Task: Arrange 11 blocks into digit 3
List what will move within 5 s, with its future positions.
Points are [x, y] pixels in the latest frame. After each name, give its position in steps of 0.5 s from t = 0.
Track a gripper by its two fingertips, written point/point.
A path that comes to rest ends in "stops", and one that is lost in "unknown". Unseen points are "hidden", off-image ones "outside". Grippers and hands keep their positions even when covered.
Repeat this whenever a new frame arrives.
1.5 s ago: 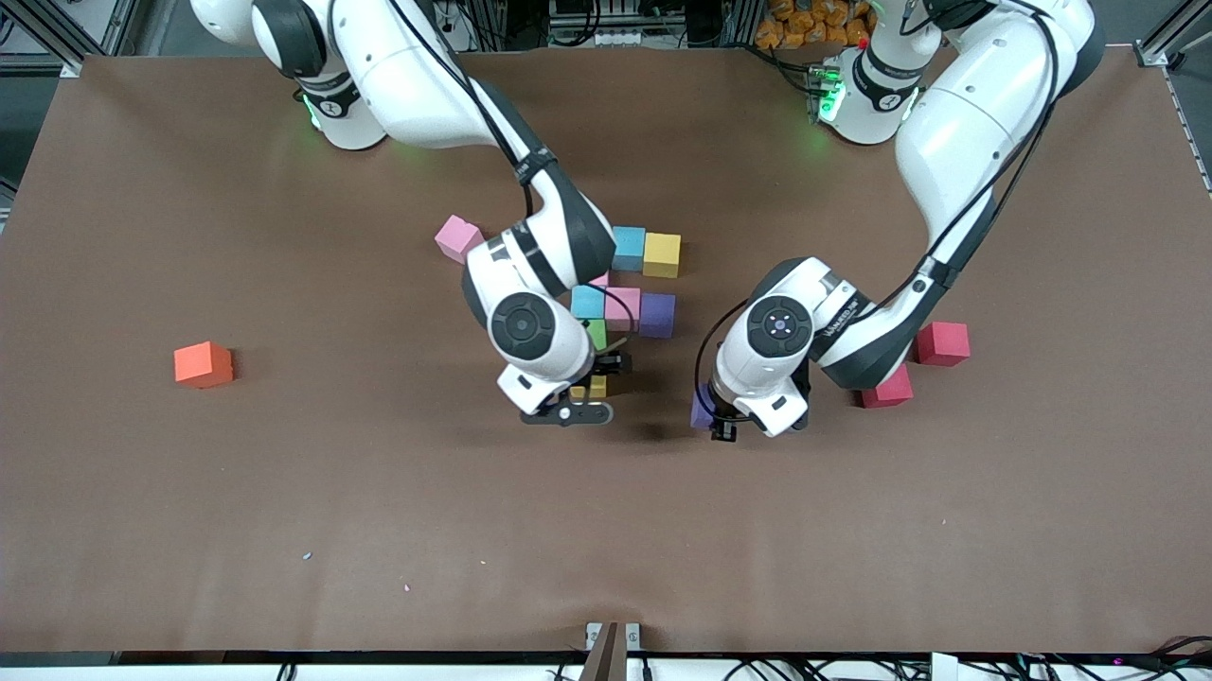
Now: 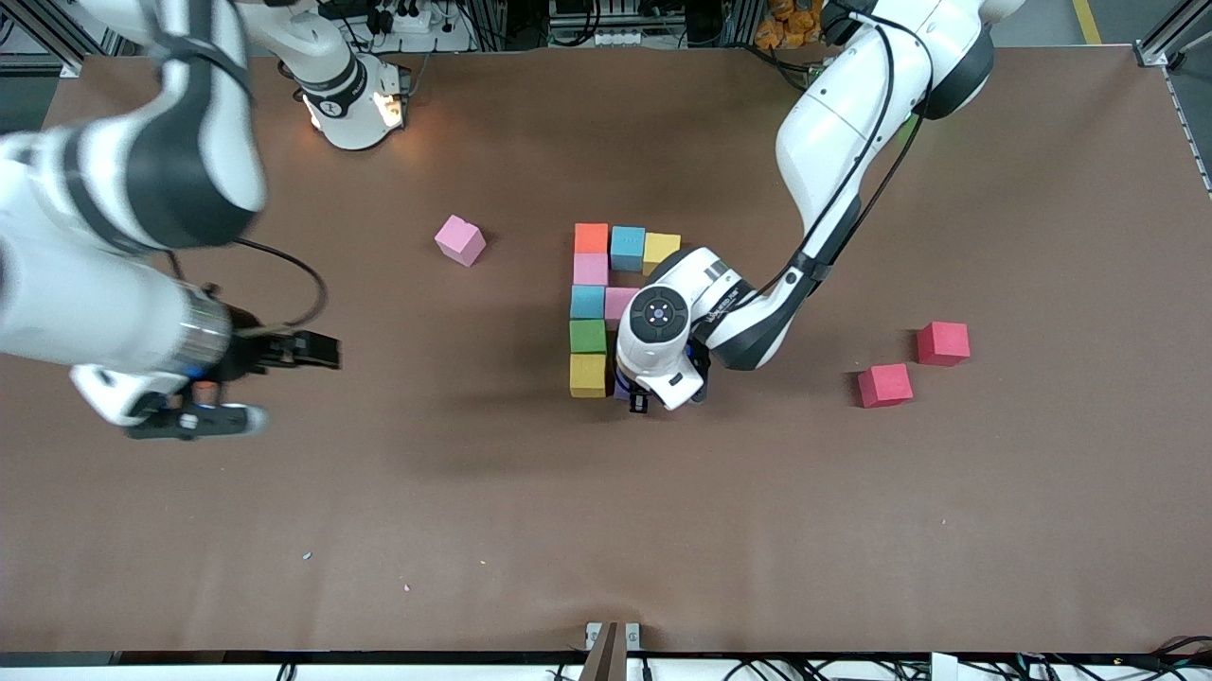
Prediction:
robot's left gripper: [636, 399]/[638, 370] [633, 398]/[634, 369] [629, 399]/[630, 369] [627, 399]/[628, 370] [624, 408]/[625, 360] [623, 406]/[625, 357] [687, 424]/[681, 370] [820, 426]/[813, 371] [883, 419]/[870, 369] [896, 407]/[884, 359] [899, 407]/[886, 360]
robot's right gripper: [265, 365]/[332, 361] [159, 352]/[235, 344] [101, 346]/[185, 339] [83, 341]/[167, 335] [69, 355]/[153, 350] [75, 357]/[159, 350] [38, 357]/[121, 350] [54, 358]/[136, 349] [45, 358]/[128, 350] [40, 358]/[122, 350] [39, 357]/[118, 350]

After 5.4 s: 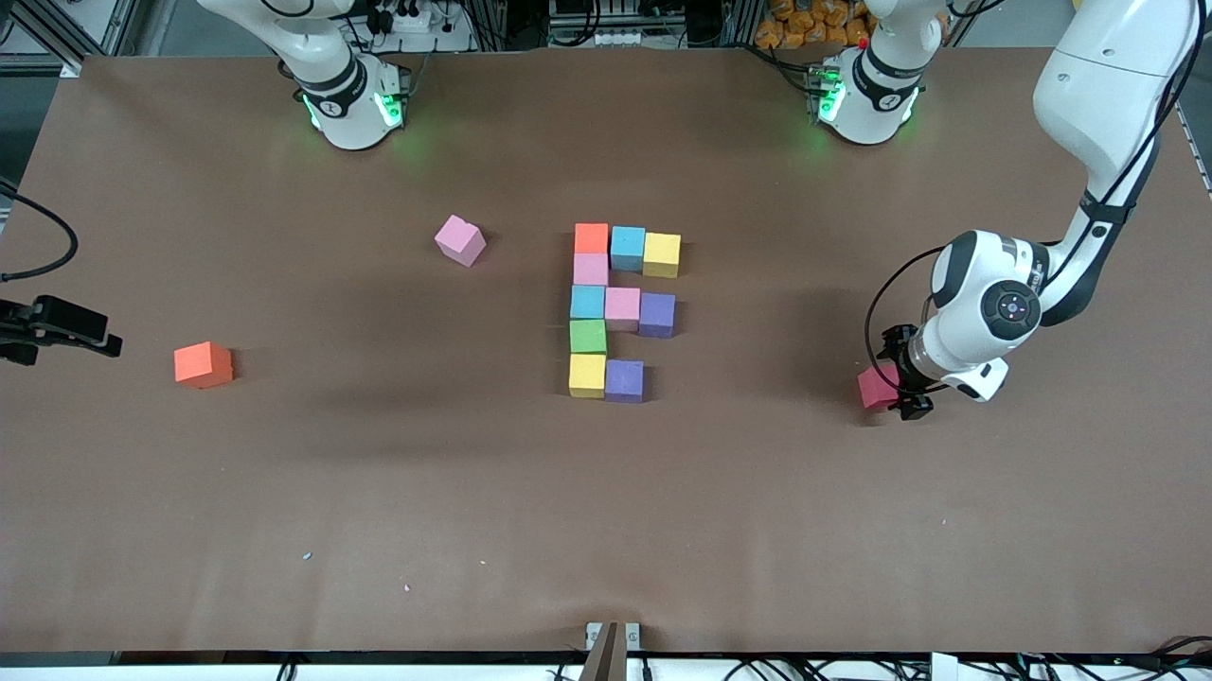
red block: [881, 386] [877, 386] [831, 391] [741, 392] [693, 389] [675, 387] [669, 384] stops
robot's left gripper: [895, 407]/[883, 360] [890, 404]/[882, 373] [841, 411]/[837, 379] [748, 416]/[747, 383] [691, 408]/[691, 376] [679, 408]/[680, 376] [671, 402]/[672, 371] stops

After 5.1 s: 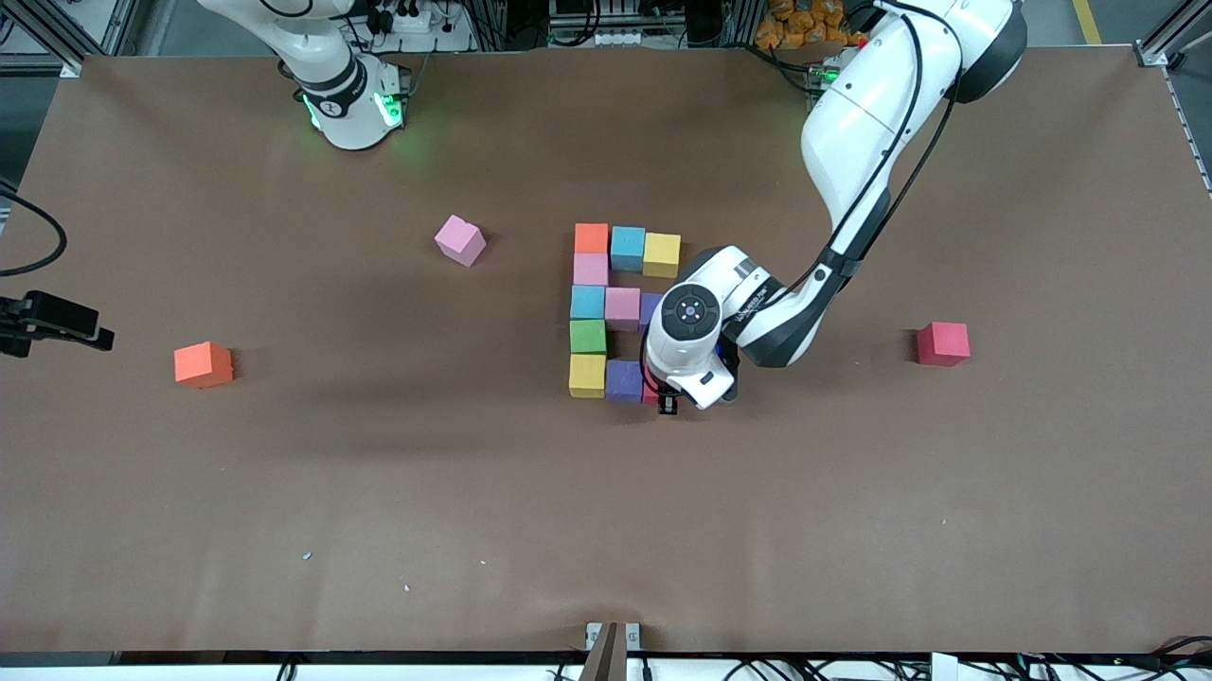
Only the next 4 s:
robot's left gripper: [664, 402]/[664, 372] [664, 408]/[665, 360] [679, 402]/[679, 352] [721, 401]/[721, 345] [875, 406]/[874, 340] [959, 344]/[977, 278] [958, 256]/[1006, 204] [964, 251]/[1038, 228] [955, 266]/[1035, 259]

